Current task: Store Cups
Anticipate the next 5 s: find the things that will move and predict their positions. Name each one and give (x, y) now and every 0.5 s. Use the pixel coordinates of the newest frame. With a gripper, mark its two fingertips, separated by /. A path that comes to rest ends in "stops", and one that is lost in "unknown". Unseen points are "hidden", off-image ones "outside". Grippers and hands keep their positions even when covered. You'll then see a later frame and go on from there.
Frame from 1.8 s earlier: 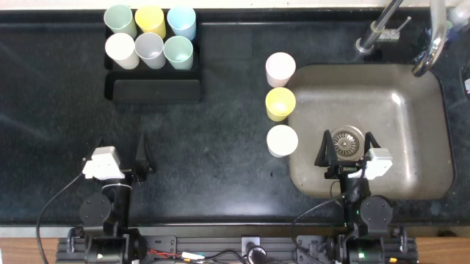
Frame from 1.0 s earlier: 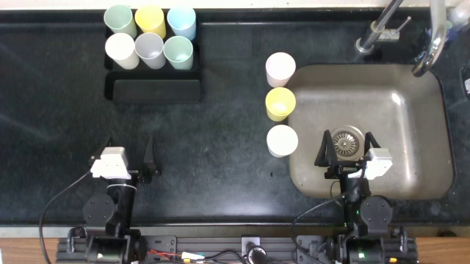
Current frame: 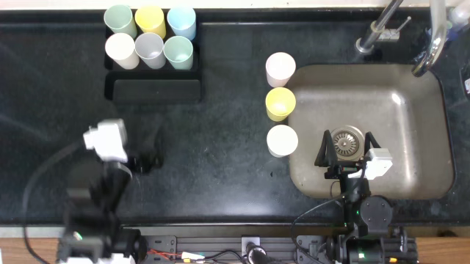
pink cup: (281, 70) (281, 70) (281, 70) (281, 70) (281, 70) (277, 69) (205, 57) (117, 75) (113, 89) (111, 80) (113, 79)
robot's left gripper: (120, 126)/(157, 126) (210, 36)/(252, 37) (249, 65)/(286, 61) (247, 62)/(282, 53) (244, 74)/(277, 64) (258, 73)/(263, 71) (237, 63)/(237, 63) (86, 74)/(87, 74) (101, 103)/(101, 102) (100, 94)/(101, 93) (102, 94)/(103, 93)

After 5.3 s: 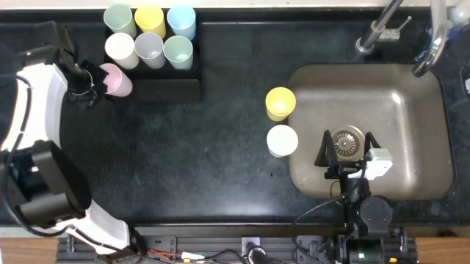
yellow cup: (281, 104) (281, 104) (281, 104) (281, 104) (281, 104) (281, 104) (279, 100) (275, 89) (182, 61) (151, 74) (151, 77)
robot's left gripper: (104, 93)/(104, 93) (106, 93)/(106, 93) (97, 106)/(115, 76) (150, 33)/(186, 17) (261, 88)/(297, 94) (247, 95)/(281, 100) (245, 100)/(279, 102) (264, 93)/(265, 93) (140, 61)/(140, 61) (136, 81)/(136, 80) (137, 83)/(137, 83)

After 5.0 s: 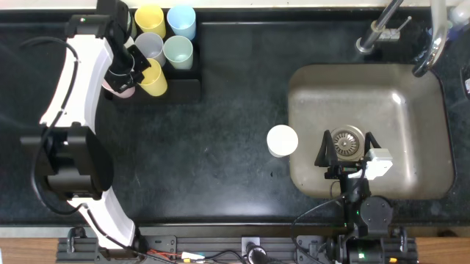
yellow cup: (151, 77) (148, 77) (144, 80) (143, 81) stops
robot's left gripper: (137, 83)/(137, 83) (134, 83)/(135, 83) (123, 93)/(147, 71) (122, 93)/(147, 69) (112, 90)/(139, 63) (78, 125)/(114, 102) (89, 130)/(129, 124) (102, 143)/(139, 137) stops

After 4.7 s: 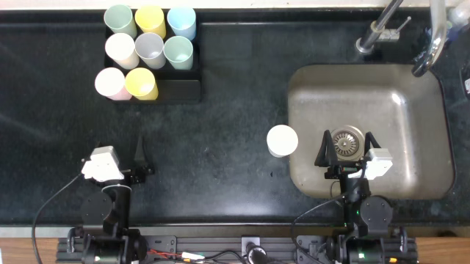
white cup: (282, 141) (282, 141) (282, 141) (282, 141) (282, 141) (282, 141) (257, 124) (227, 103) (199, 84) (187, 78) (184, 84)
robot's right gripper: (328, 131)/(367, 132) (345, 139)/(391, 140) (319, 137)/(362, 135) (293, 150)/(325, 133) (292, 142)/(322, 125) (290, 139)/(320, 123) (294, 129)/(294, 129) (271, 90)/(272, 90) (212, 77)/(212, 77) (199, 66)/(199, 66) (195, 74)/(195, 74)

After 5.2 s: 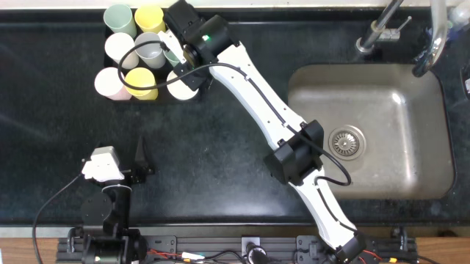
robot's right gripper: (194, 75)/(194, 75) (195, 73)/(195, 72) (197, 73)/(197, 73) (199, 77)/(199, 77) (188, 88)/(207, 64) (201, 67)/(232, 45) (316, 92)/(360, 97) (367, 116)/(410, 126) (355, 122)/(394, 131) (346, 127)/(383, 137) (346, 127)/(383, 137)

